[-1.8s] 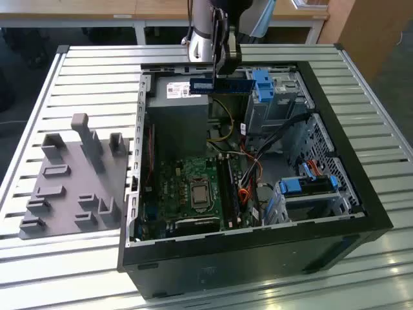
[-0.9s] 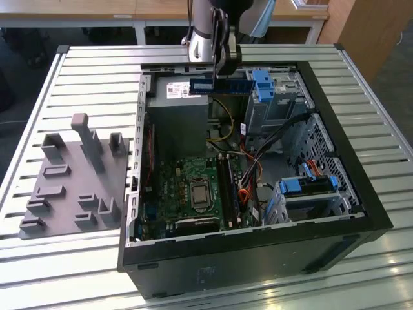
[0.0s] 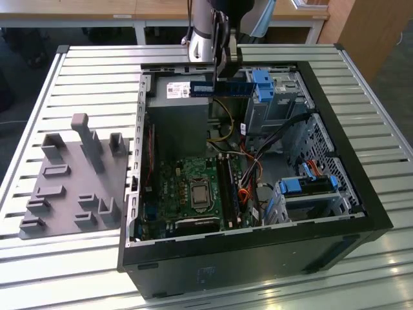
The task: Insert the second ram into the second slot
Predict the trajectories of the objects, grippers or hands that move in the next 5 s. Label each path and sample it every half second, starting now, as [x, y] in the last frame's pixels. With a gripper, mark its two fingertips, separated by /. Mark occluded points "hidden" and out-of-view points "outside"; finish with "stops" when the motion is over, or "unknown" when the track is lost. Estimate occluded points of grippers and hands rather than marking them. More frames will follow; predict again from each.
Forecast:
blue RAM stick: [223, 89] [223, 91] [223, 93] [224, 94] [224, 96] [224, 98] [225, 100] [225, 102] [225, 104] stops
black two-finger gripper: [222, 89]/[222, 86] [222, 91]/[222, 88] [222, 93]/[222, 90] [223, 94]/[223, 91] [223, 96]/[223, 93] [223, 98]/[223, 95] [223, 100]/[223, 97] [223, 102]/[223, 99] [224, 104]/[224, 101] stops

